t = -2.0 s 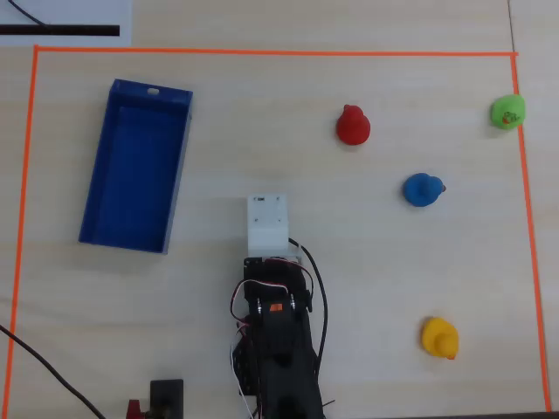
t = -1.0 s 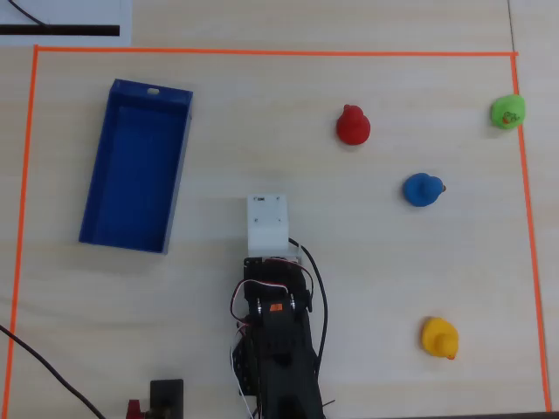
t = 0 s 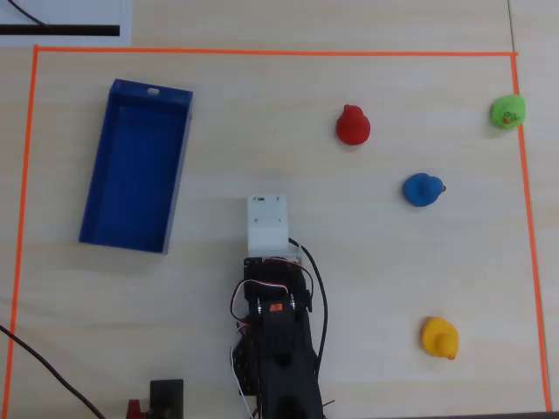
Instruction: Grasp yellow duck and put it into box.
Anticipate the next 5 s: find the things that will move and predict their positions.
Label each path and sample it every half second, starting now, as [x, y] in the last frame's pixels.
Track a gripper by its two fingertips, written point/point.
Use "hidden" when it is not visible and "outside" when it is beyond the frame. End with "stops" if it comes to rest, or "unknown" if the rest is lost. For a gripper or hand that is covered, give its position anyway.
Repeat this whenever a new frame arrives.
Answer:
gripper: [269, 262]/[266, 262] [269, 262]/[266, 262] [269, 262]/[266, 262] [271, 262]/[268, 262] [271, 257]/[270, 257] [281, 231]/[281, 231] [321, 188]/[303, 180] [434, 206]/[417, 174] [485, 293]/[482, 243] [480, 360]/[489, 310] [444, 377]/[454, 326]

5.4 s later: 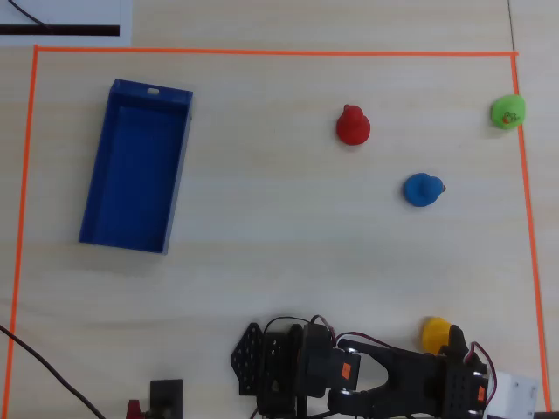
yellow rubber duck: [439, 338] [439, 338] [440, 356] [387, 294] [335, 232] [230, 235] hidden hidden hidden [132, 184] [132, 184]
gripper: [441, 384]/[451, 334] [445, 367]/[445, 330] [447, 365]/[447, 360] [458, 331]/[458, 325] [344, 243]/[341, 239] [235, 241]/[229, 241] [165, 210]/[159, 211] [138, 177]/[133, 178] [144, 180]/[125, 182] [144, 155]/[123, 156] [224, 134]/[224, 134]

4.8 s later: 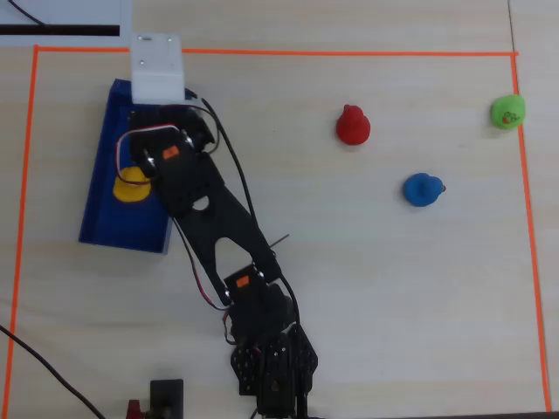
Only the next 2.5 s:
gripper: [166, 127]/[166, 127] [263, 214]/[263, 214] [268, 263]/[267, 263] stops

